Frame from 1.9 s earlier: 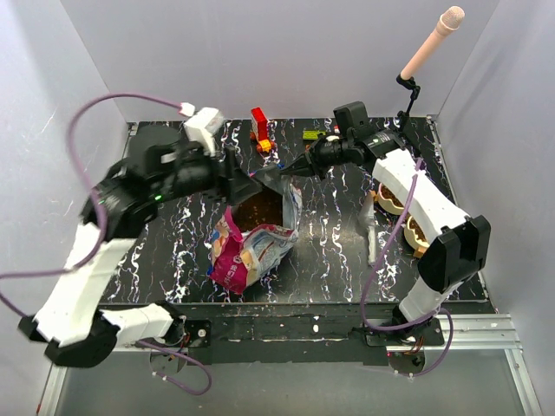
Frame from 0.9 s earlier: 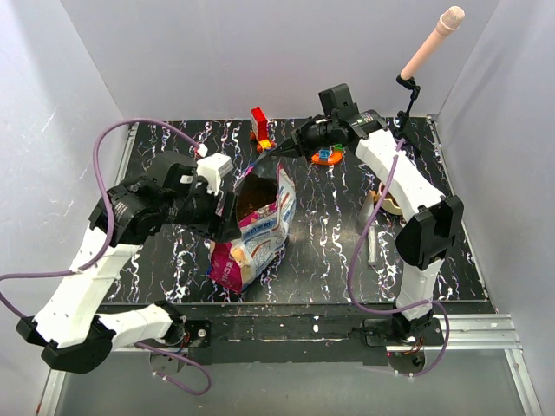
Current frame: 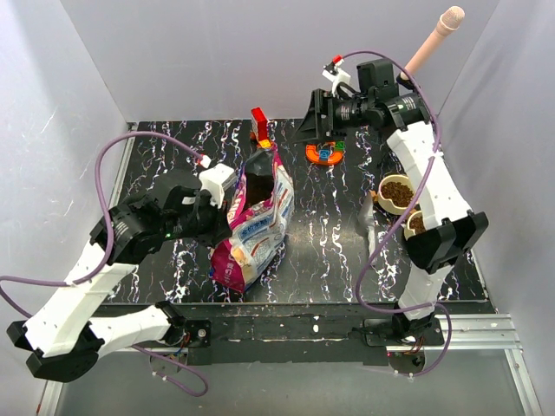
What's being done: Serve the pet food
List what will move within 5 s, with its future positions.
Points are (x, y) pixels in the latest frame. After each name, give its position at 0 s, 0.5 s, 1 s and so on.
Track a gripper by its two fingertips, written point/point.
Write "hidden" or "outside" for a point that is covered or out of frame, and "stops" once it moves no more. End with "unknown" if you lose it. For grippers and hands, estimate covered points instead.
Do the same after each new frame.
robot's left gripper: (230, 232)/(233, 233) (231, 239)/(233, 241) (230, 244)/(232, 245) (231, 243)/(233, 244) (223, 236)/(225, 237) (221, 222)/(224, 223) (225, 216)/(228, 217) (225, 214)/(227, 216) (225, 214)/(227, 215) (223, 215)/(226, 216) (219, 223)/(222, 224)
robot's right gripper: (291, 139)/(306, 140) (286, 161)/(287, 145) (278, 160)/(271, 145) (274, 166)/(268, 158) (274, 156)/(274, 156) (292, 131)/(284, 130) (299, 133)/(290, 139) (322, 89)/(298, 98) (320, 135)/(339, 146) (300, 160)/(315, 149) (260, 182)/(261, 164)

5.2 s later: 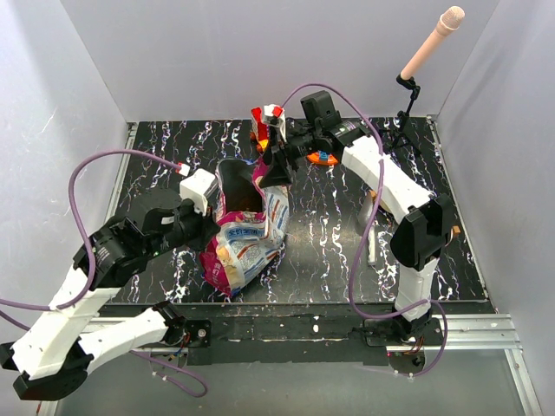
pink and white pet food bag: (245, 228) (263, 226) (284, 223) (290, 223) (290, 224) (291, 227) (291, 227) (291, 227) stops
robot's left gripper: (217, 225)/(220, 227) (210, 228)/(213, 229) (228, 212)/(231, 214) (243, 204)/(245, 205) (243, 208)/(245, 209) (241, 209)/(243, 210) (242, 209)/(248, 216) (258, 207)/(260, 209) (256, 209)/(259, 213) (272, 200)/(278, 207) (269, 208)/(270, 210)
robot's right gripper: (258, 185)/(257, 167) (256, 178)/(256, 178) (329, 189)/(329, 189) (324, 190)/(340, 166) (263, 212)/(264, 180) (282, 223)/(281, 198) (286, 210)/(286, 210) (288, 209)/(288, 209) (309, 200)/(309, 200) (311, 200)/(311, 200) (328, 196)/(328, 195)

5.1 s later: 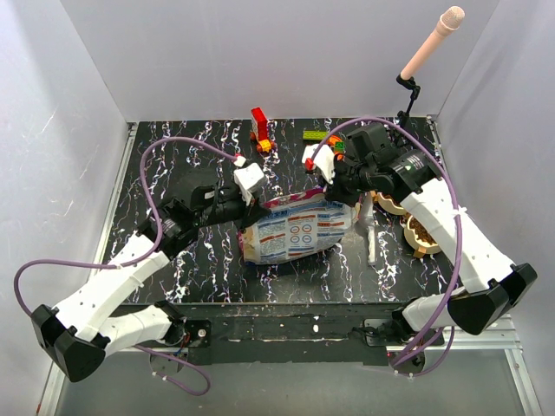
robot's left gripper: (268, 209)/(270, 212) (278, 181)/(289, 199) (301, 190)/(307, 200) (305, 193)/(307, 196) (304, 196)/(305, 198) (302, 198)/(303, 200) (301, 199)/(302, 201) (298, 199)/(300, 203) (257, 205)/(267, 218) (252, 212)/(256, 216) (252, 214)/(254, 216)
robot's right gripper: (328, 196)/(328, 196) (328, 197)/(328, 197) (328, 198)/(328, 198) (328, 198)/(328, 198) (335, 193)/(337, 188) (349, 196)/(356, 179) (346, 195)/(352, 179) (345, 187)/(345, 186) (315, 202)/(317, 186) (283, 207)/(283, 207) (266, 211)/(266, 203)

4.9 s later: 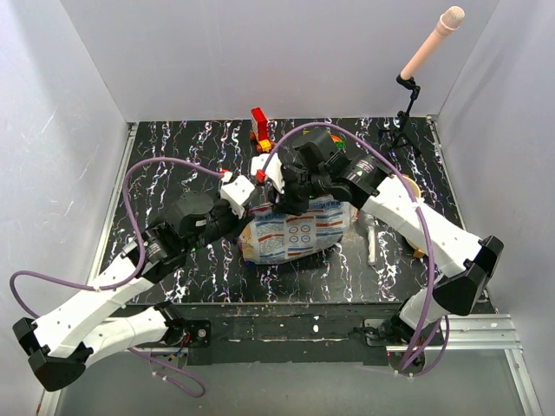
robot's right gripper: (272, 211)/(273, 203) (260, 207)/(260, 207) (275, 207)/(275, 207) (290, 203)/(290, 203) (308, 199)/(308, 199) (324, 193)/(324, 193) (329, 191)/(329, 191) (337, 188)/(338, 185) (340, 186)/(341, 183) (347, 183)/(347, 183) (357, 189)/(371, 165)

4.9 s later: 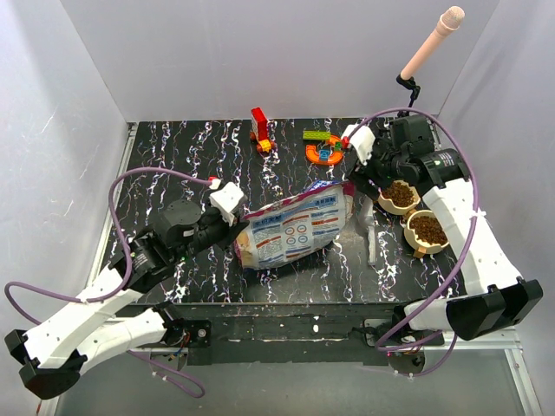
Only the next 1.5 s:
robot's left gripper: (246, 219)/(248, 221) (240, 217)/(247, 223) (233, 201)/(258, 224) (193, 94)/(239, 103)
robot's right gripper: (356, 188)/(370, 165) (347, 185)/(364, 160) (338, 192)/(360, 170) (391, 128)/(429, 130)

